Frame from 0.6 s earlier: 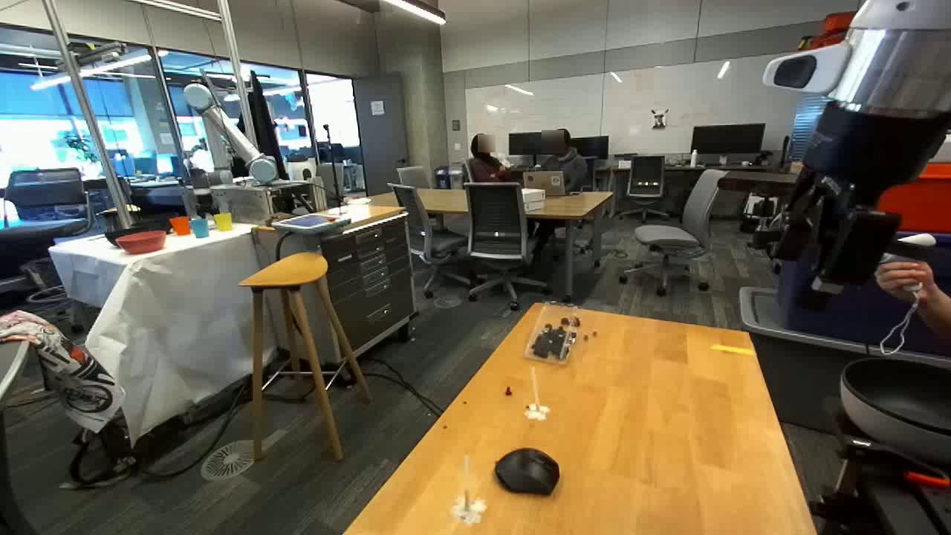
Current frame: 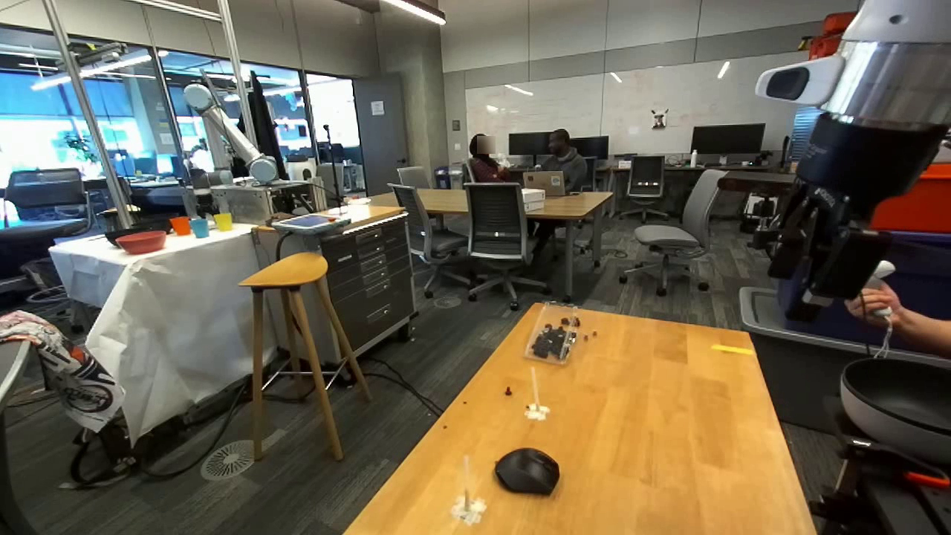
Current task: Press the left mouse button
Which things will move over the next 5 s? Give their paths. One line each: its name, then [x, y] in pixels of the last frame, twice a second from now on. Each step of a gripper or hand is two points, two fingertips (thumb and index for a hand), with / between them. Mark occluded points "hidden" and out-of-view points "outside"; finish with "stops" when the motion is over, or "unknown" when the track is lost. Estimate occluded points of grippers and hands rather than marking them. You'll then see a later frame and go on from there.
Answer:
human hand: [868, 284]/[847, 303] [856, 274]/[835, 290] [843, 264]/[823, 276] [833, 254]/[812, 263] [842, 263]/[821, 268] [808, 305]/[788, 308] [805, 345]/[783, 349] [778, 353]/[762, 357] [769, 369]/[758, 372] [767, 379]/[758, 382] outside
gripper: [777, 274]/[796, 316] [751, 330]/[755, 343] [726, 340]/[726, 342] [702, 304]/[703, 322] [697, 268]/[694, 301] [687, 282]/[682, 297] [662, 366]/[662, 366] [620, 410]/[620, 411] [591, 408]/[591, 408] [572, 427]/[571, 427] [553, 452]/[552, 452]

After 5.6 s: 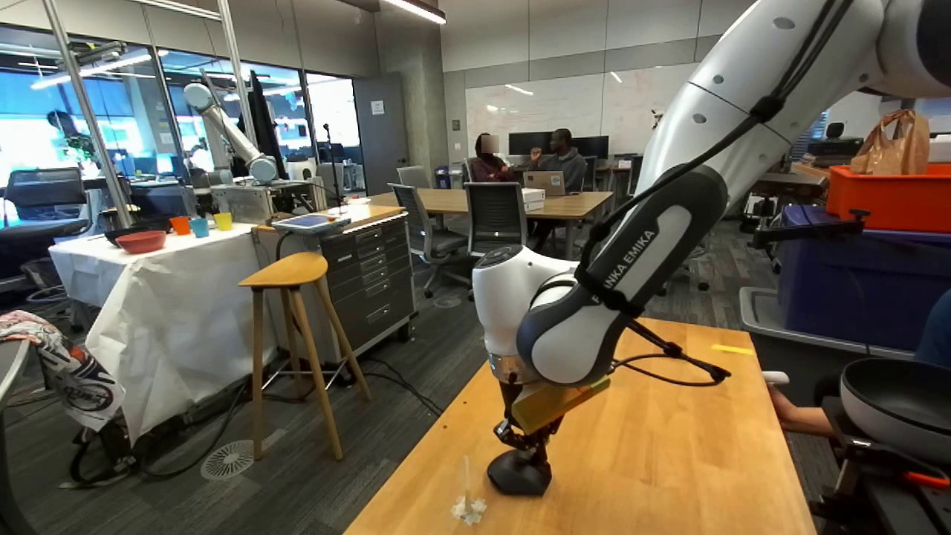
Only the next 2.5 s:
human hand: [771, 383]/[759, 386] [804, 322]/[782, 326] [829, 276]/[807, 284] [831, 271]/[808, 279] [833, 265]/[809, 274] [835, 260]/[810, 270]
gripper: [541, 457]/[541, 457] [543, 444]/[543, 444] [562, 382]/[561, 382] [577, 341]/[577, 341] [617, 329]/[616, 350] [679, 294]/[679, 333]

